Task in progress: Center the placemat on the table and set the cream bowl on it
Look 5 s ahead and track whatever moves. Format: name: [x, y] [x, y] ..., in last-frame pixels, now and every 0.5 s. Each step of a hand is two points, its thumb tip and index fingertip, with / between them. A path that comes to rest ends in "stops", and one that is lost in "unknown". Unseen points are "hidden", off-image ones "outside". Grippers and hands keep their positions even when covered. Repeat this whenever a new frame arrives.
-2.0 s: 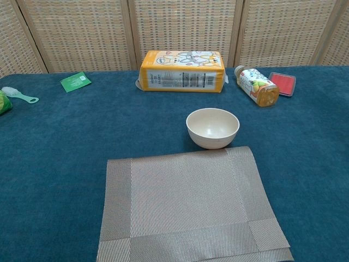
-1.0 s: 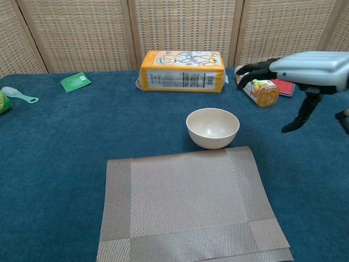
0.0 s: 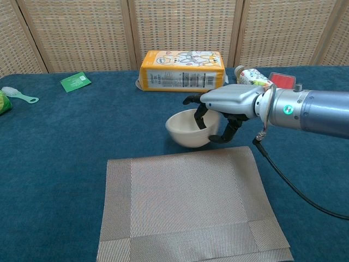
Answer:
cream bowl: [193, 128] [224, 91] [308, 92] [313, 105] [316, 112] stops
left robot hand: outside outside outside outside outside [4, 151]/[51, 86] [55, 232]/[97, 198] [79, 261]/[120, 242] [94, 261]/[131, 252] [104, 261]/[140, 250] [114, 261]/[143, 248]
right robot hand: [210, 138]/[203, 128] [244, 99]/[238, 87] [326, 100]/[321, 87] [332, 112]/[327, 100] [348, 120]/[325, 67] outside outside outside outside outside outside

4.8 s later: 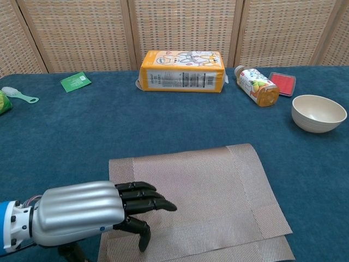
grey woven placemat: [191, 208] [195, 205] [196, 204] [198, 202] [198, 201] [197, 201] [191, 198] [178, 169] [175, 168] stops
left robot hand: [110, 261]/[142, 250] [119, 259]/[145, 244] [124, 249]/[144, 241] [128, 240]/[142, 238] [131, 234]/[135, 236] [137, 209]/[141, 211] [145, 126]/[148, 124] [101, 84]/[104, 79] [77, 87]/[77, 48] [16, 79]/[17, 17] outside

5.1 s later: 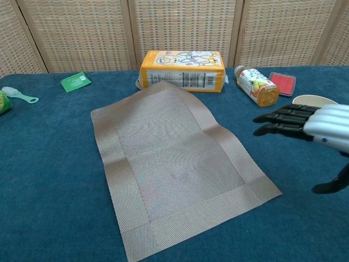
grey woven placemat: [175, 169] [175, 169] [175, 169] [175, 169] [166, 161] [166, 162] [169, 168] [215, 185] [245, 172] [251, 150] [253, 147]
right robot hand: [314, 190]/[255, 134] [278, 199]/[220, 153] [275, 202]/[221, 163] [272, 202]/[215, 160] [249, 178]/[214, 152] [249, 171]/[237, 164] [257, 175]/[254, 176] [324, 185]/[318, 186] [327, 126]/[317, 122] [339, 67]/[295, 60] [348, 44]/[311, 13]

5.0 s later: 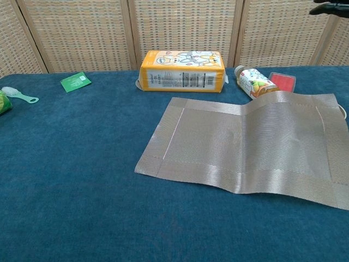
grey woven placemat: [253, 147] [253, 147] [253, 147] [253, 147] [253, 147] [256, 147] [257, 147] [255, 146] [233, 155] [200, 166] [178, 175]
left robot hand: outside [25, 118]/[52, 56] [83, 149]/[120, 97] [123, 166]/[165, 123] [135, 169]/[177, 127] [148, 161]/[183, 129] [155, 158]/[173, 146] [160, 149]/[165, 145] [133, 148]/[139, 145] [92, 168]/[100, 163] [64, 190]/[75, 184]

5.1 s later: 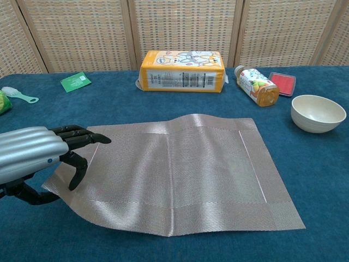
cream bowl: [318, 114] [318, 114] [318, 114] [318, 114] [318, 114] [318, 114] [317, 114] [296, 88] [204, 101] [150, 132] [156, 147]
grey woven placemat: [175, 176] [158, 184] [147, 189] [143, 191] stops
left robot hand: [60, 195]/[71, 189] [35, 214]/[50, 205] [13, 221]/[49, 186] [0, 225]/[66, 151] outside outside outside outside outside outside outside
right robot hand: outside outside outside outside outside [341, 130]/[323, 94] [320, 129]/[321, 121] [308, 110]/[310, 102] [232, 121]/[231, 114] [179, 146]/[175, 141] [182, 158]/[178, 154]

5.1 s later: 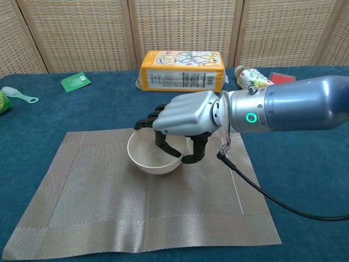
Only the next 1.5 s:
right robot hand: [183, 160]/[179, 156] [213, 167]/[161, 141] [274, 126]/[221, 85] [348, 76]/[320, 32]

